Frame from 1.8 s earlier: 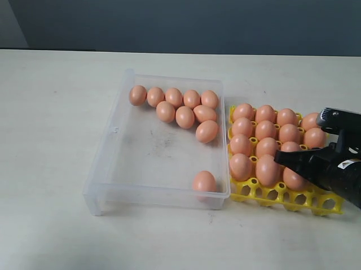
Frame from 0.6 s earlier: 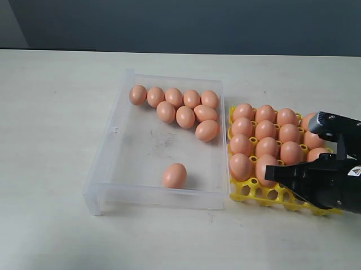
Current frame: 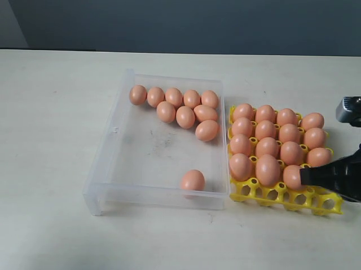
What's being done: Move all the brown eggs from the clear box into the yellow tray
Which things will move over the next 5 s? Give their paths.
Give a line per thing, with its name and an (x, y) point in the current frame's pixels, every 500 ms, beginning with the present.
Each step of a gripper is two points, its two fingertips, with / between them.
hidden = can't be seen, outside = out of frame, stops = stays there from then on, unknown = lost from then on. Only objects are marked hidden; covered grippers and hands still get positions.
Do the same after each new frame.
brown egg: (193, 183) (199, 186) (205, 182) (209, 173) stops
robot's right gripper: (323, 183)/(323, 183) (320, 187)/(320, 187) (300, 184)/(300, 184) (287, 177)/(287, 177) (294, 150)/(294, 150) (276, 178)/(276, 178) (278, 166)/(278, 166) (308, 183)/(308, 183) (299, 176)/(299, 176) (275, 134)/(275, 134) (178, 125)/(200, 116)

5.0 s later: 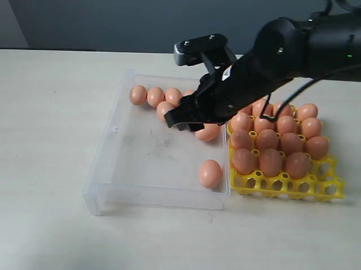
brown egg: (185, 117) (186, 117) (186, 116) (185, 115) (186, 109) (260, 99) (325, 124) (337, 146) (335, 153) (329, 154) (326, 154)
robot's right gripper: (178, 125)/(200, 116) (166, 106)/(187, 97) (178, 124)/(197, 114) (175, 122)/(194, 113) (174, 120)/(193, 113) (201, 81)/(225, 82) (316, 139)/(345, 144) (320, 154)/(348, 158) (321, 157)/(350, 161) (309, 151)/(336, 155) (309, 160)/(337, 165)

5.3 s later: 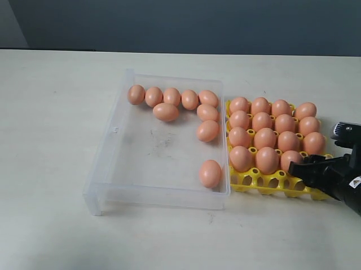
robot's right gripper: (305, 163)/(338, 169) (312, 146)/(346, 153) (301, 135)/(320, 138) (292, 87)/(292, 87) outside outside outside outside outside stops

